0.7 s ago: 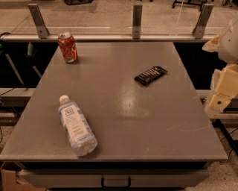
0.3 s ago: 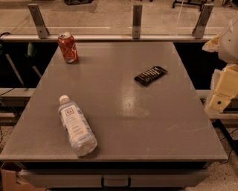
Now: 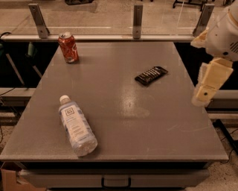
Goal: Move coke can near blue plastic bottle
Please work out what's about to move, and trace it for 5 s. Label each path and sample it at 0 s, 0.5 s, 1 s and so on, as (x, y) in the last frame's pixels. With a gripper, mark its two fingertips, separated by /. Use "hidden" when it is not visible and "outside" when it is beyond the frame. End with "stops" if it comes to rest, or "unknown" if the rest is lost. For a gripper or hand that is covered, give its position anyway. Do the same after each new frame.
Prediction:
robot gripper: (196, 103)/(192, 44) (162, 83)/(162, 30) (140, 72)/(143, 22) (121, 67)/(129, 20) (98, 63)/(115, 25) (75, 57)/(94, 26) (62, 55)/(81, 29) (53, 55)/(73, 31) (54, 52)/(68, 36) (59, 49)/(65, 40) (60, 51)/(65, 42)

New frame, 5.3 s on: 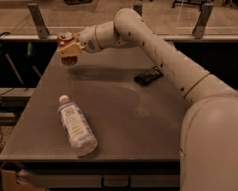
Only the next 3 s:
red coke can: (67, 49) (69, 58) (72, 65) (76, 72) (80, 79) (81, 81) (81, 82)
robot gripper: (59, 53)/(64, 42) (60, 64)/(66, 49) (64, 73)/(69, 55) (69, 81)/(73, 62) (74, 88)/(77, 69) (78, 95)/(81, 67) (86, 105)/(86, 64)

